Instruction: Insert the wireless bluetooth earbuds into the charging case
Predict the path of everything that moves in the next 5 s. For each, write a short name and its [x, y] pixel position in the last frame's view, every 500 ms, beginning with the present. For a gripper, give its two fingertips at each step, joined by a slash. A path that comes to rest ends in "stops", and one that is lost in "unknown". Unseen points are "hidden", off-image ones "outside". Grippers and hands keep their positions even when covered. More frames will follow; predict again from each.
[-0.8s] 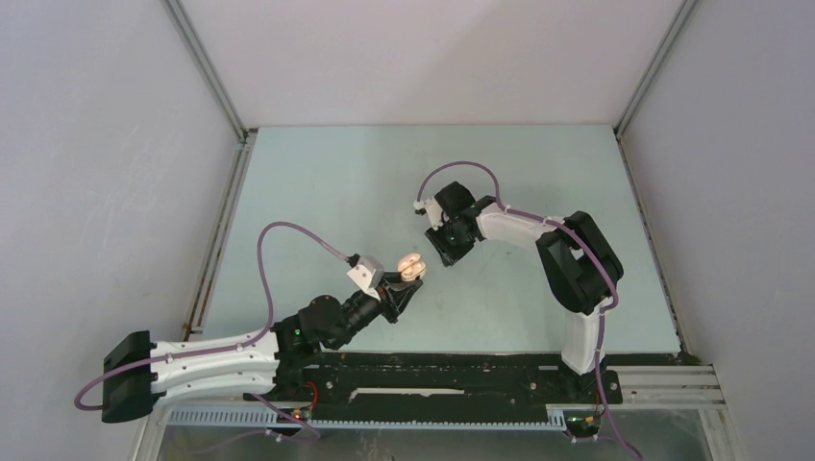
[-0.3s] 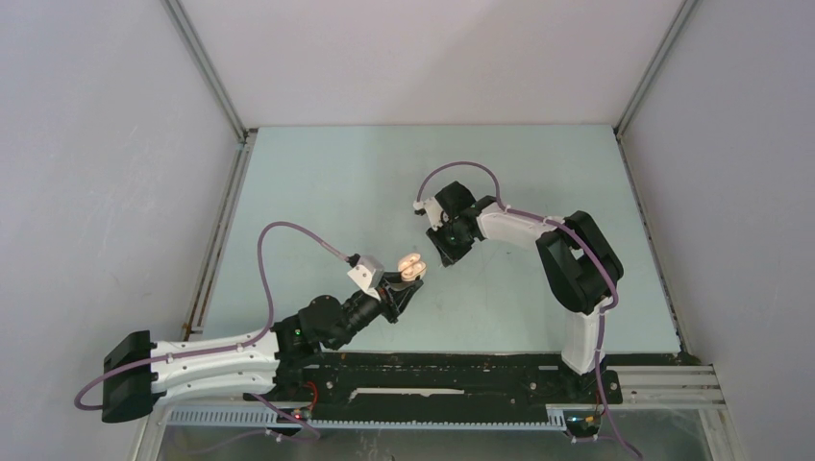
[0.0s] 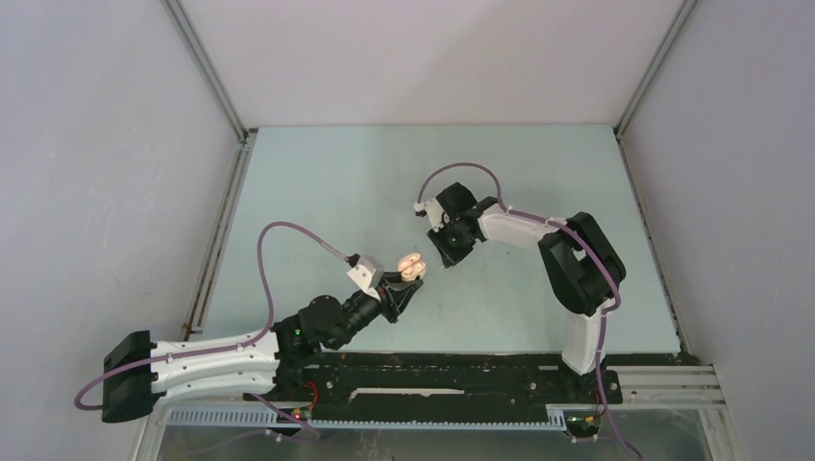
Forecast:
pale peach earbud charging case: [411, 266] [418, 270] [430, 273] [440, 276] [442, 279] [442, 281] [441, 280] [443, 279] [444, 280] [444, 281] [448, 288]
robot's left gripper: [416, 275]/[421, 279] [422, 278]/[426, 282] [432, 281]/[437, 285] [444, 284]/[448, 289] [449, 287]/[452, 293] stops
robot's right gripper: [447, 264]/[450, 261] [464, 225]/[467, 222] [485, 204]/[487, 200] [469, 242]/[470, 237] [449, 259]/[449, 254] [441, 274]/[441, 269] [439, 276]/[439, 272] [438, 280]/[438, 276] [440, 287]/[438, 278] [445, 297]/[440, 282] [461, 288]/[459, 239]

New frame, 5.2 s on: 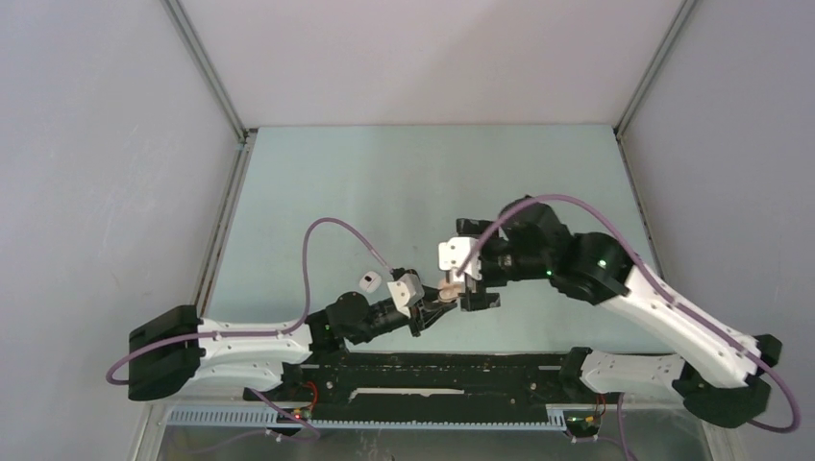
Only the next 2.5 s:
pale peach earbud charging case: [450, 290] [451, 292] [472, 289] [496, 261] [491, 265] [488, 266]
robot's left gripper: [453, 296]/[456, 302] [457, 292]/[460, 299] [471, 292]/[475, 297] [493, 267]/[496, 267] [483, 279]/[490, 278] [437, 277]/[450, 279]
robot's right gripper: [458, 292]/[455, 244] [464, 324]/[454, 277] [526, 236]/[551, 206] [558, 241]/[589, 242] [563, 225]/[596, 224] [563, 225]/[600, 222]

